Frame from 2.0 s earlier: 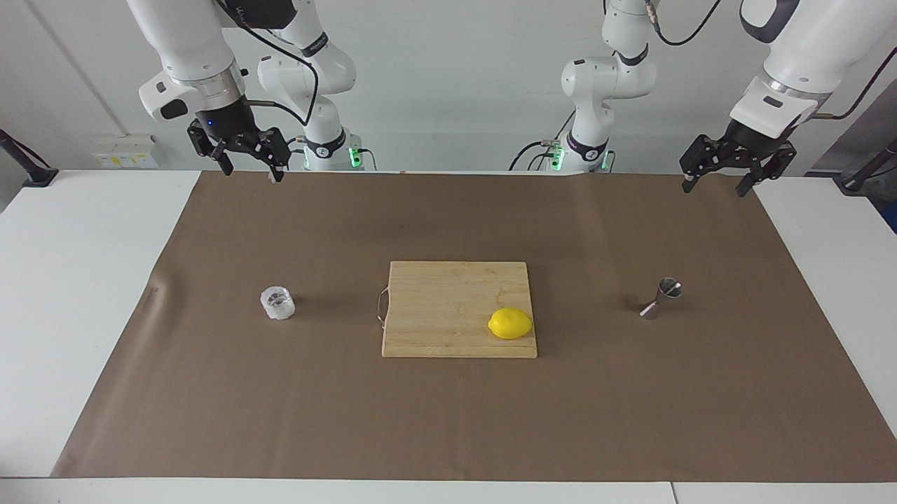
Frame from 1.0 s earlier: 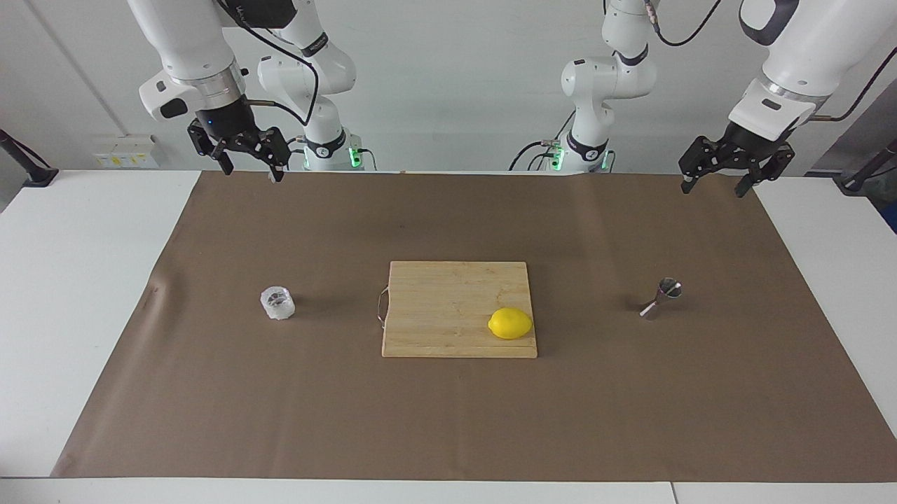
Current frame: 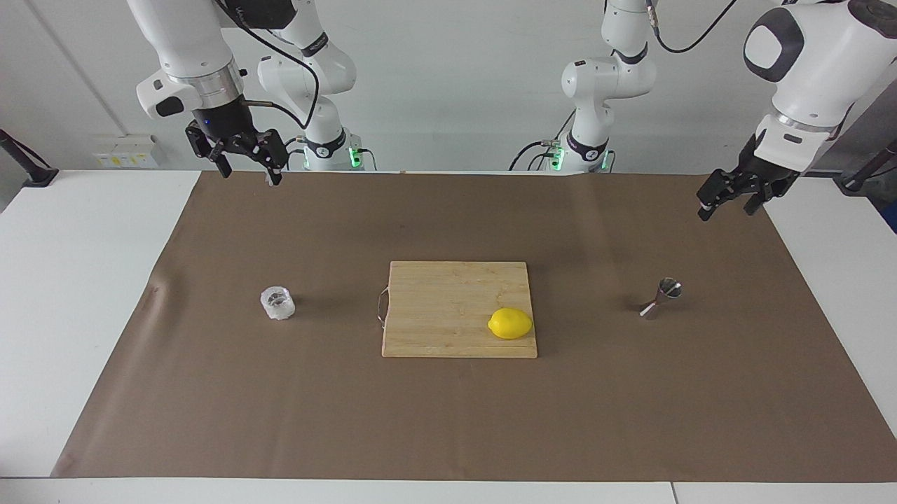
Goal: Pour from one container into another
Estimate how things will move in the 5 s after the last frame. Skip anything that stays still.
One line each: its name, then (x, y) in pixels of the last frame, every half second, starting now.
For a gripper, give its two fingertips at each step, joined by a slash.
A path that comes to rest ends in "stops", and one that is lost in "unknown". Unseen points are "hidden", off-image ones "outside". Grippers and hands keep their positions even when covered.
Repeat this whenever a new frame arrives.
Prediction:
robot's left gripper: (707, 216)/(749, 210) (716, 214)/(746, 200) (716, 246)/(711, 218) (710, 280)/(686, 248) (709, 301)/(677, 270) (697, 306)/(664, 277) (686, 309)/(654, 280) (688, 310)/(656, 281) (688, 310)/(657, 283) (678, 307)/(660, 291) (678, 307)/(661, 292)

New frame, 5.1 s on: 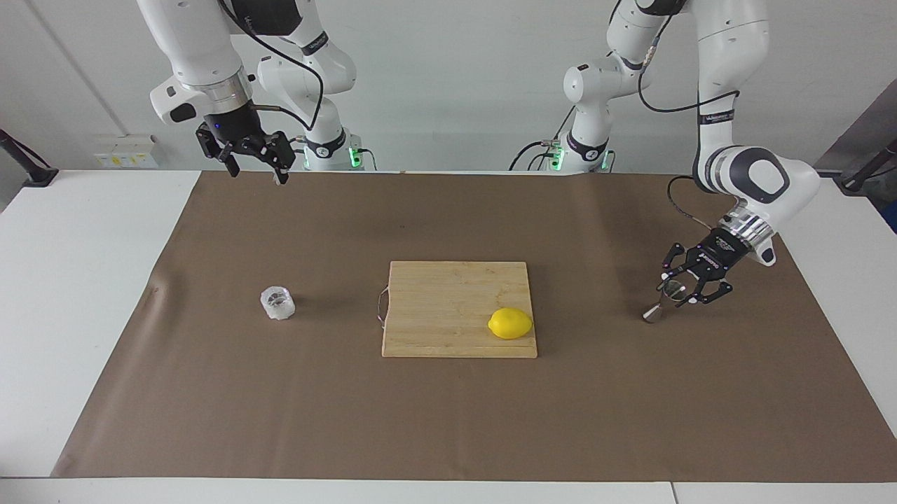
metal jigger: (664, 301) (641, 303) (549, 293) (483, 283) (449, 283) (436, 290) stops
robot's left gripper: (680, 308)/(663, 293) (659, 313)/(641, 295) (569, 303)/(551, 284) (476, 284)/(458, 268) (456, 294)/(439, 281) (444, 300)/(427, 287) (446, 301)/(429, 289) (454, 303)/(427, 284) (456, 299)/(422, 275) (469, 294)/(433, 265) (509, 311)/(483, 276)
robot's right gripper: (238, 174)/(283, 180) (238, 174)/(283, 181) (238, 175)/(283, 181) (238, 176)/(283, 182) (238, 176)/(283, 182) (238, 176)/(283, 182) (239, 176)/(284, 182) (239, 176)/(284, 182) (239, 176)/(284, 182) (231, 182)/(280, 177) (201, 208)/(247, 187)

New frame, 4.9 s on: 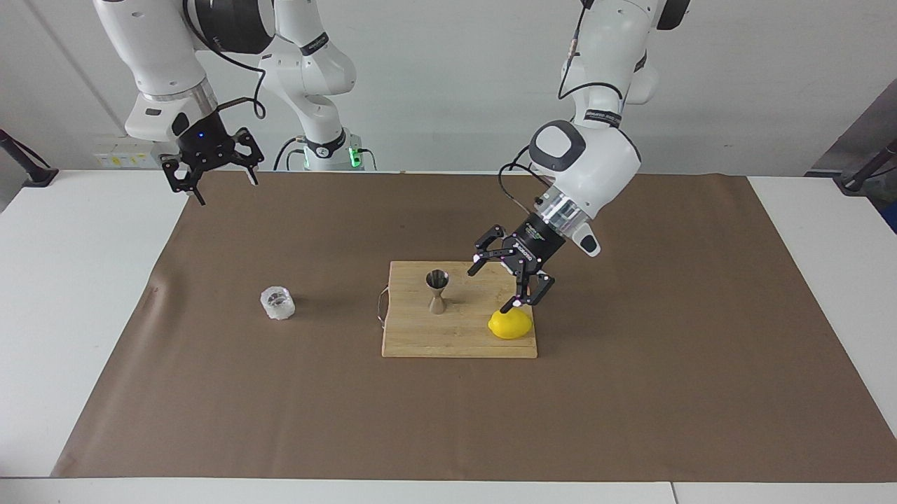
robot's left gripper: (504, 311)/(473, 277) (524, 312)/(511, 280) (540, 305)/(555, 281) (601, 287)/(639, 281) (660, 250)/(706, 248) (674, 204)/(723, 203) (675, 201)/(724, 200) (682, 193)/(731, 191) stops
robot's right gripper: (204, 201)/(253, 183) (199, 229)/(236, 199) (212, 265)/(233, 229) (237, 287)/(248, 252) (255, 304)/(262, 271) (262, 313)/(268, 280) (265, 317)/(271, 284) (270, 319)/(275, 287) (276, 318)/(281, 286) (281, 315)/(285, 291) (283, 313)/(286, 296)

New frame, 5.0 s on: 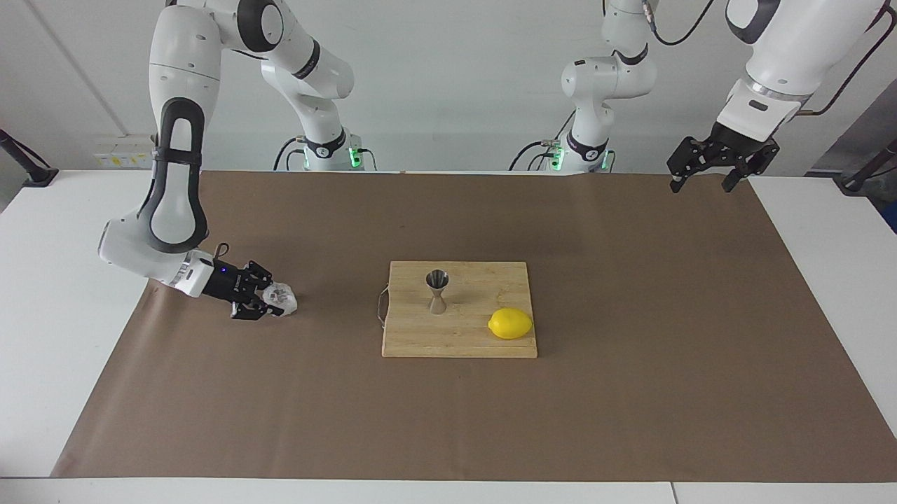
small clear glass cup: (280, 300) (284, 297) (295, 288) (319, 281) (350, 280) (381, 276) (400, 273) (414, 273) stops
robot's right gripper: (283, 313)/(286, 296) (284, 313)/(287, 296) (299, 303)/(304, 284) (321, 295)/(324, 276) (354, 296)/(355, 277) (381, 293)/(381, 274) (398, 289)/(398, 270) (412, 291)/(410, 272) stops

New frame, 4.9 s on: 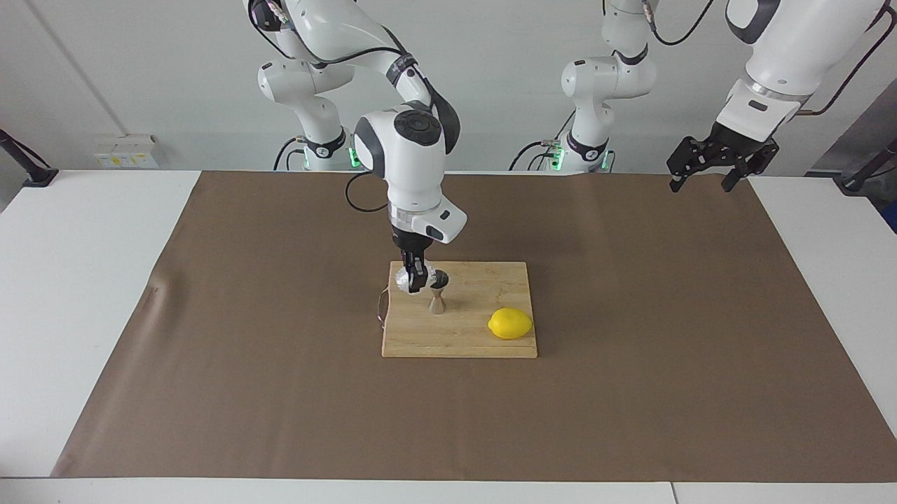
small clear glass cup: (415, 279) (415, 279) (418, 277) (417, 275) (415, 273) (417, 273) (415, 273) (417, 271) (410, 273) (376, 281) (323, 291)
robot's right gripper: (414, 291)/(409, 273) (415, 290)/(409, 274) (421, 288)/(414, 272) (420, 286)/(412, 270) (418, 285)/(411, 269) (419, 283)/(413, 267) (414, 285)/(410, 268) (415, 284)/(413, 267) (410, 286)/(410, 268) (374, 299)/(375, 279) (315, 306)/(318, 286)

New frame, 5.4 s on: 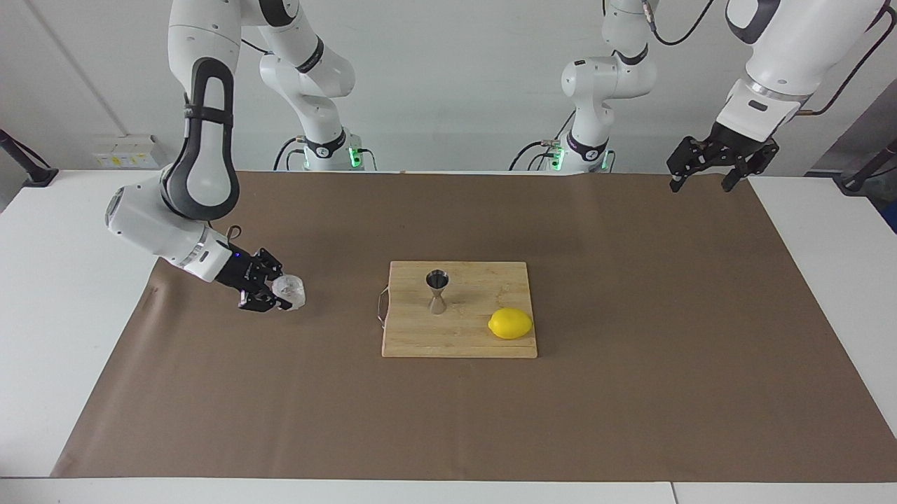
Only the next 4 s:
robot's right gripper: (291, 307)/(294, 289) (287, 313)/(290, 296) (279, 315)/(285, 290) (237, 300)/(249, 267) (201, 263)/(234, 228) (213, 248)/(258, 217) (196, 229)/(252, 212) (206, 194)/(260, 196) (217, 177)/(267, 183)

